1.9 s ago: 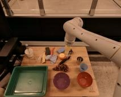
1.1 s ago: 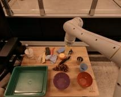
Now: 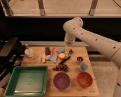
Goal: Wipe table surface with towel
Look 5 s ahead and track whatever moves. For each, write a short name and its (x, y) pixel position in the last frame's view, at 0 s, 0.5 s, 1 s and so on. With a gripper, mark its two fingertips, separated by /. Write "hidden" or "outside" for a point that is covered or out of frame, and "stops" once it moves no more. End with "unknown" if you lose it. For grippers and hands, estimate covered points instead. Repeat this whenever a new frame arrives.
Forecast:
light blue towel: (52, 59) (52, 59) (52, 59) (52, 59) (52, 59) (52, 59) (52, 59) (52, 59) (51, 59) (52, 60) (54, 62)
robot's right gripper: (67, 54)/(68, 43) (64, 54)/(65, 43) (58, 58)/(58, 48) (54, 60)/(53, 50) (54, 60)/(54, 50) (52, 61)/(53, 51) (52, 63)/(53, 54) (52, 62)/(53, 57) (53, 60)/(53, 59) (54, 60)/(54, 59) (56, 63)/(56, 62)

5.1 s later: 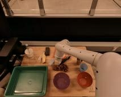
light blue towel: (54, 62) (53, 61) (50, 61) (52, 61) (54, 61) (51, 60) (49, 62) (50, 62) (50, 61) (50, 60) (53, 60)
robot's right gripper: (56, 63)/(56, 62) (55, 61)/(55, 60) (52, 61)/(52, 61) (52, 63)/(52, 62) (56, 62)/(55, 62) (52, 60)/(52, 59) (49, 63)/(49, 63) (56, 63)/(56, 62) (57, 60)/(56, 60) (49, 61)/(49, 61) (50, 62)/(50, 62)

